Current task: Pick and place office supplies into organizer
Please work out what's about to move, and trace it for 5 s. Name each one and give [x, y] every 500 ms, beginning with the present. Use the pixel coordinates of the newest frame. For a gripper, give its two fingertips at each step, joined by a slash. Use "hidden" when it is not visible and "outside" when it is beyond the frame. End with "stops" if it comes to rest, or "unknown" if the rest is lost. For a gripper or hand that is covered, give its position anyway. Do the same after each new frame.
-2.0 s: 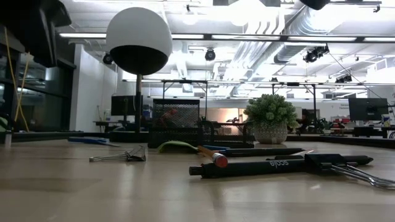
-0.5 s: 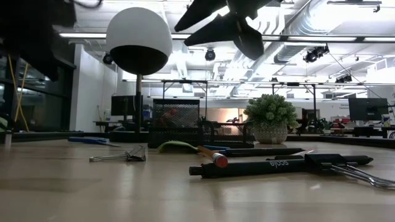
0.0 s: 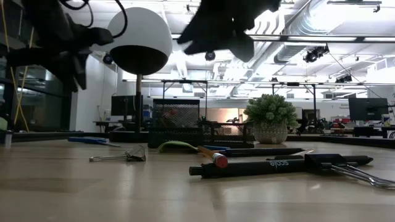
blue-handled scissors: [93, 141] [93, 141] [93, 141] [93, 141] [93, 141] [91, 141] [89, 141] [87, 141] [92, 126] [99, 107] [119, 65]
robot's left gripper: [78, 82]/[84, 81] [79, 96]/[88, 94] [71, 107]/[80, 106] [68, 124]/[76, 122] [68, 124]/[76, 123] [69, 133]/[77, 131] [66, 135]/[75, 133] [73, 134]/[74, 134] [79, 134]/[80, 134] [88, 121]/[88, 121] [120, 56]/[120, 56]
robot's right gripper: [179, 44]/[184, 53] [231, 99]/[231, 100] [240, 102]/[238, 103] [238, 101]/[236, 102] [236, 99]/[235, 101] [234, 98]/[233, 99] [234, 97]/[233, 99] [234, 97]/[233, 99] [233, 97]/[232, 99] [247, 105]/[245, 106] [246, 62]/[245, 65]

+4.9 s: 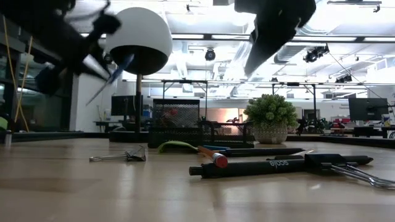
blue-handled scissors: [112, 78] [140, 26] [143, 23] [175, 6] [201, 27] [202, 53] [201, 76] [195, 87] [190, 98] [193, 99] [196, 98]
robot's left gripper: [114, 70]/[114, 70] [138, 10]/[138, 10] [140, 10]/[140, 10] outside [202, 14]/[202, 14] [207, 39]/[207, 39] [204, 57]/[204, 57] [190, 71]/[190, 71] [187, 82]/[187, 82] [190, 83]/[194, 82] [189, 83]/[196, 80]
robot's right gripper: [246, 71]/[245, 73] [251, 34]/[250, 39] [261, 15]/[258, 22] [262, 13]/[258, 21] [261, 12]/[257, 20] [255, 7]/[252, 16] [251, 11]/[250, 19] stops

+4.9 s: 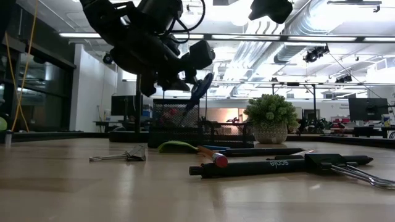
robot's left gripper: [190, 82]/[198, 78] [188, 84]/[198, 80] [182, 75]/[195, 69] [185, 32]/[195, 16] outside [152, 5]/outside [114, 31]/[104, 4] [119, 41]/[109, 20] [115, 92]/[115, 78] [122, 100]/[123, 93] [114, 119]/[114, 116]
robot's right gripper: [250, 10]/[248, 18] [250, 10]/[248, 18] [251, 6]/[248, 15] [251, 11]/[248, 18] [254, 9]/[250, 16] [276, 57]/[272, 64] [248, 56]/[248, 64] [244, 60]/[246, 69] [245, 60]/[246, 68] [243, 62]/[244, 69] [240, 60]/[241, 67]

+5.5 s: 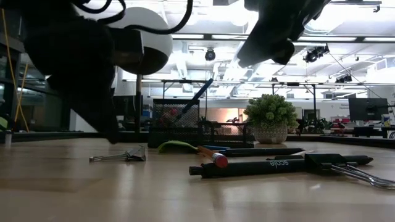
small binder clip: [122, 155] [122, 155] [122, 155] [122, 155] [122, 155] [121, 156] [120, 155] [119, 155] [110, 137] [144, 118] [167, 113]
robot's left gripper: [114, 129]/[114, 125] [124, 125]/[124, 125] [114, 132]/[114, 134] [115, 132]/[115, 134] [115, 132]/[115, 133] [116, 140]/[116, 142] [115, 143]/[114, 144] [109, 146]/[109, 146] [105, 127]/[105, 127] [143, 105]/[143, 105] [169, 106]/[169, 106]
robot's right gripper: [237, 58]/[238, 65] [237, 58]/[238, 65] [237, 58]/[238, 65] [235, 56]/[237, 63] [235, 56]/[237, 63] [234, 54]/[235, 61] [232, 54]/[234, 61] [232, 54]/[234, 61] [232, 54]/[233, 61] [237, 44]/[239, 53] [242, 31]/[243, 42]

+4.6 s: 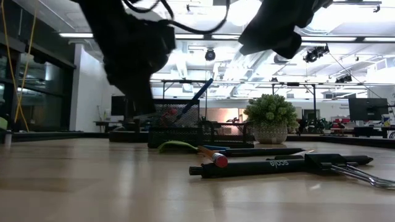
small binder clip: [151, 114] [171, 113] [178, 110] [181, 109] [181, 115] [180, 119] [179, 123] stops
robot's left gripper: [152, 105]/[152, 105] [172, 106]/[172, 106] [180, 104]/[180, 104] [182, 102]/[183, 102] [182, 102]/[183, 103] [178, 99]/[179, 98] [174, 68]/[174, 63] [164, 53]/[163, 47] [116, 35]/[111, 24] outside outside
robot's right gripper: [239, 41]/[241, 51] [242, 30]/[243, 42] [241, 31]/[242, 42] [241, 31]/[242, 42] [238, 26]/[239, 38] [248, 26]/[248, 39] [342, 49]/[336, 63] [363, 43]/[366, 68] [355, 78]/[366, 87] [339, 51]/[351, 63] [369, 88]/[388, 97]

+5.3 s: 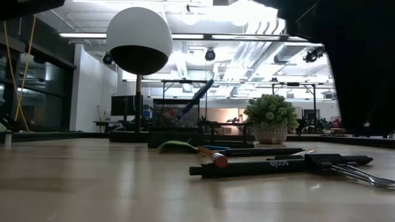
robot's right gripper: [354, 128]/[380, 133] [353, 155]/[381, 156] [358, 156]/[384, 156] [355, 154]/[379, 154] [354, 155]/[377, 154] [351, 155]/[373, 155] [352, 156]/[373, 155] [347, 156]/[367, 155] [351, 158]/[371, 156] [360, 173]/[380, 171] [357, 190]/[378, 186]

